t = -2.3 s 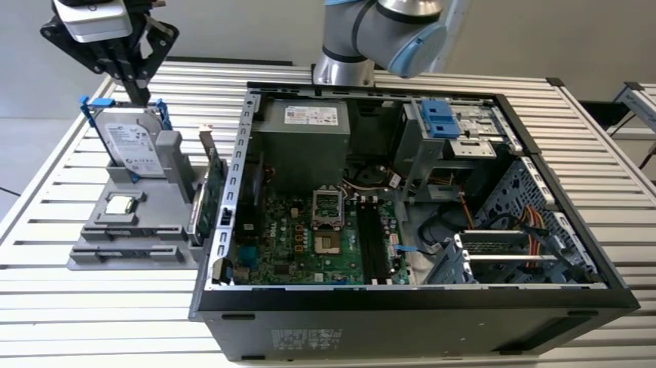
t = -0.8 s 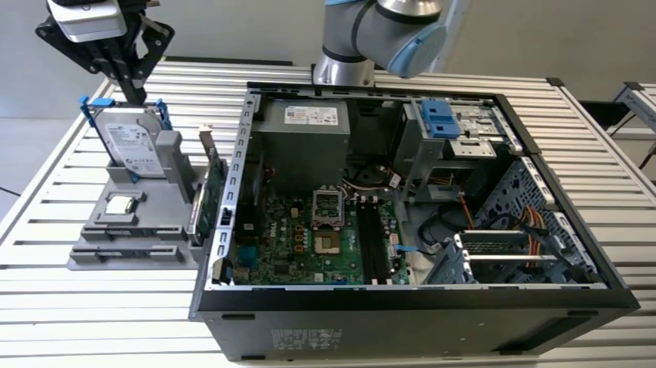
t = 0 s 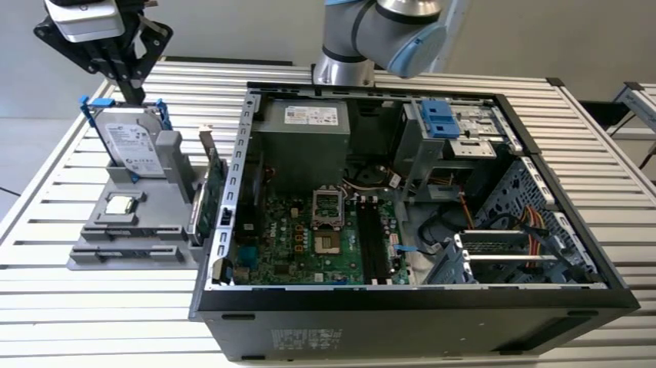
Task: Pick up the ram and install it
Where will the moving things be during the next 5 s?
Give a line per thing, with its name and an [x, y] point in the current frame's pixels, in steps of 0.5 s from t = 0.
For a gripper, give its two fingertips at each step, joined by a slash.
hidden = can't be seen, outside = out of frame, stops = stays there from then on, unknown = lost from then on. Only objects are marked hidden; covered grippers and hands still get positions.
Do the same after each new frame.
gripper: [138, 101]/[138, 101] [137, 101]/[137, 101] [136, 100]/[136, 100] [134, 100]/[134, 100] [131, 100]/[131, 100] [126, 100]/[126, 100] [120, 100]/[120, 100] [116, 100]/[116, 100] [113, 100]/[113, 100] [108, 100]/[108, 100] [102, 99]/[102, 99]

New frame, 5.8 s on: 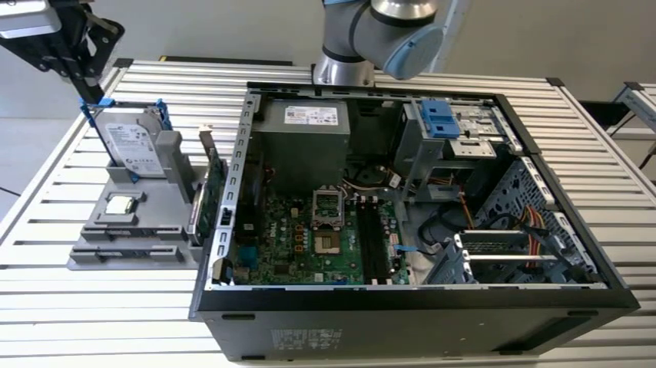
gripper: [95, 99]/[95, 99] [91, 99]/[91, 99] [90, 99]/[90, 99] [90, 99]/[90, 99] [89, 99]/[89, 99] [89, 99]/[89, 99] [89, 99]/[89, 99] [88, 102]/[88, 102] [85, 105]/[85, 105] [83, 109]/[83, 109] [80, 114]/[80, 114]

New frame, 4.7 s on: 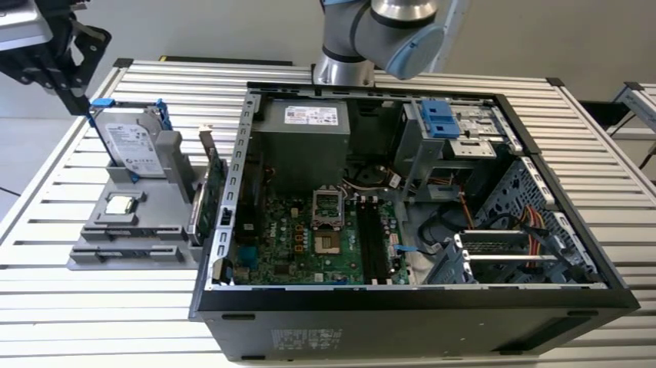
gripper: [82, 111]/[82, 111] [79, 116]/[79, 116] [75, 121]/[75, 121] [72, 126]/[72, 126] [69, 131]/[69, 131] [65, 136]/[65, 136] [62, 141]/[62, 141] [59, 146]/[59, 146] [56, 151]/[56, 151] [53, 155]/[53, 155] [51, 158]/[51, 158]

